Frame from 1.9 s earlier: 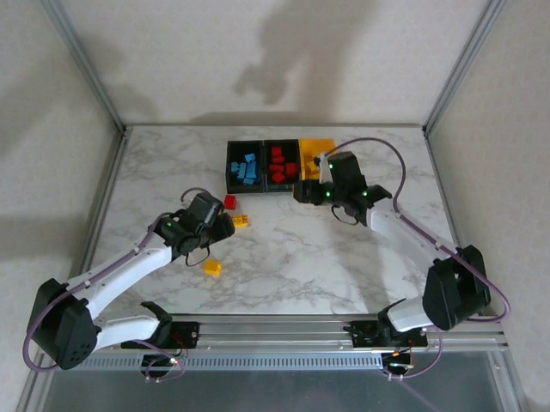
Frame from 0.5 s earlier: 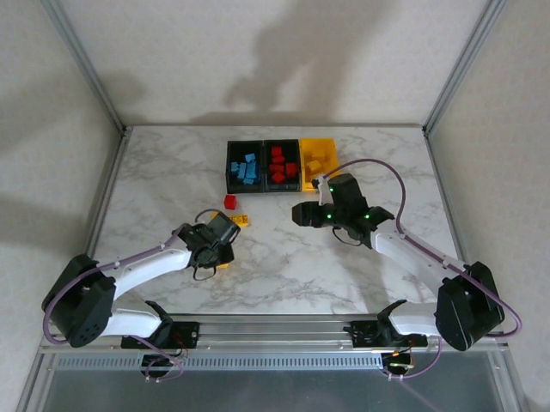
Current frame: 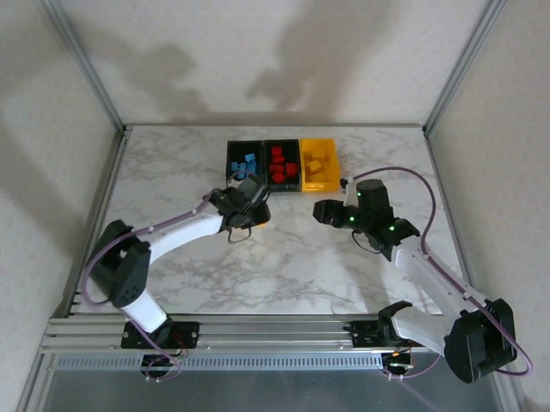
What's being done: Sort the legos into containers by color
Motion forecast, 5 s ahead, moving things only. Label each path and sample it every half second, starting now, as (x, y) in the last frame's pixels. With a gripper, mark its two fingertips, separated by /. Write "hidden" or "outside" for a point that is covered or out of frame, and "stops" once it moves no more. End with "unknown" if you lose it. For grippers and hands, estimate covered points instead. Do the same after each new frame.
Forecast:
small yellow lego brick: (259, 221) hidden hidden hidden hidden (325, 176) stops
robot's left gripper: (253, 217)/(263, 213) (297, 175)/(307, 172) (312, 168)/(322, 165) (314, 168)/(327, 164) (314, 167)/(329, 163) (300, 167)/(316, 162) (225, 215)/(243, 207) (184, 240)/(202, 225) (175, 246)/(191, 230) stops
robot's right gripper: (314, 209)/(328, 210) (333, 209)/(346, 213) (342, 210)/(355, 215) (345, 212)/(359, 218) (345, 213)/(359, 218) (338, 210)/(354, 215) (288, 218)/(308, 219) (242, 216)/(265, 215) (227, 219)/(251, 217) stops

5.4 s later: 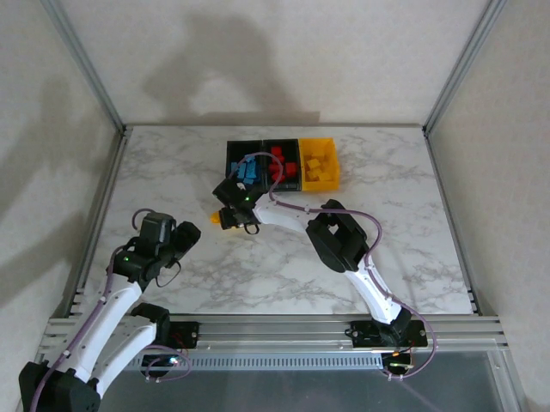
long yellow lego brick: (237, 221) hidden hidden hidden (311, 153) stops
robot's left gripper: (178, 248)/(193, 232) (196, 242)/(210, 228) (233, 225)/(249, 215) (241, 221)/(257, 211) (239, 221)/(256, 211) (239, 221)/(255, 211) (237, 221)/(254, 211) (235, 221)/(252, 210) (228, 218)/(245, 206) (209, 216)/(224, 207) (216, 204)/(232, 198)
robot's right gripper: (228, 221)/(245, 218) (248, 219)/(265, 217) (295, 179)/(312, 182) (311, 150)/(326, 155) (306, 148)/(321, 154) (305, 149)/(321, 158) (304, 147)/(321, 156) (306, 143)/(323, 152) (311, 137)/(327, 146) (306, 166)/(323, 171) (315, 196)/(332, 200)

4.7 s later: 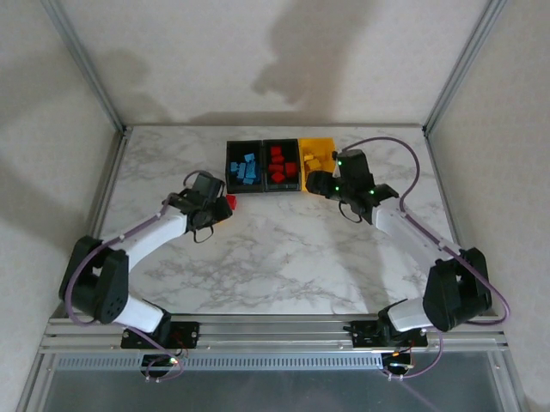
red lego brick: (229, 202) (229, 202) (229, 202) hidden hidden hidden hidden hidden hidden (283, 157) (283, 157)
robot's left gripper: (207, 217)/(224, 209) (222, 199)/(237, 194) (226, 200)/(235, 199) (236, 198)/(244, 196) (266, 173)/(274, 171) (285, 157)/(292, 156) (280, 153)/(286, 151) (276, 156)/(289, 152) (269, 157)/(284, 152) (243, 185)/(258, 181) (206, 213)/(225, 208)
robot's right gripper: (310, 181)/(327, 185) (317, 196)/(334, 200) (317, 195)/(335, 198) (311, 200)/(327, 202) (311, 210)/(326, 211) (317, 210)/(332, 211) (320, 212)/(335, 213) (320, 211)/(335, 213) (319, 211)/(334, 213) (307, 214)/(323, 215) (291, 219)/(307, 219)

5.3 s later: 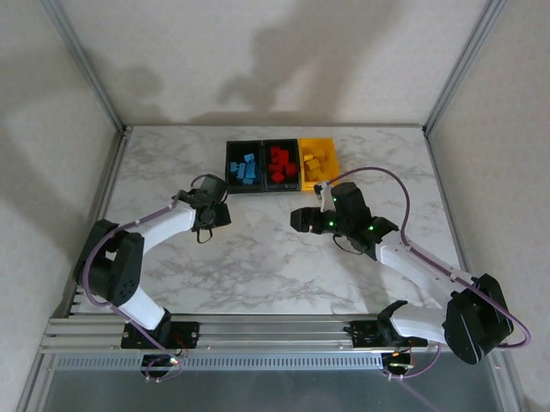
small yellow lego brick: hidden hidden (217, 218) (217, 217) hidden hidden hidden hidden hidden (315, 176) (315, 176)
robot's left gripper: (202, 222)/(221, 217) (204, 222)/(223, 218) (208, 216)/(221, 214) (212, 215)/(221, 214) (262, 188)/(271, 187) (306, 174)/(315, 173) (319, 167)/(327, 165) (315, 167)/(329, 165) (313, 162)/(329, 159) (284, 169)/(301, 167) (228, 184)/(258, 177)
robot's right gripper: (291, 218)/(306, 217) (292, 220)/(307, 219) (292, 220)/(307, 219) (293, 220)/(308, 219) (324, 205)/(340, 208) (340, 206)/(357, 212) (348, 211)/(365, 217) (349, 213)/(366, 219) (349, 212)/(366, 219) (341, 206)/(358, 212) (334, 195)/(359, 200)

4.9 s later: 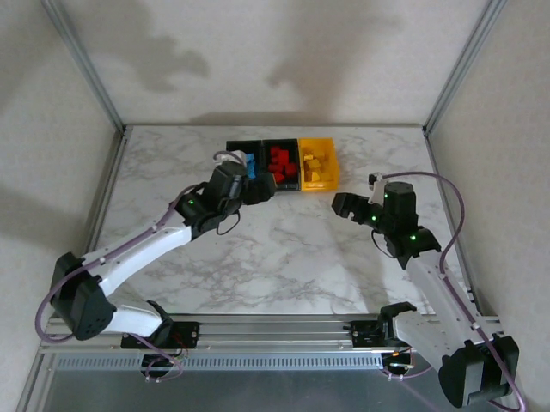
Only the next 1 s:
robot's left gripper: (238, 184)/(268, 179) (168, 190)/(198, 176) (132, 226)/(160, 208)
robot's right gripper: (335, 198)/(356, 203) (364, 174)/(393, 186) (384, 204)/(413, 216)

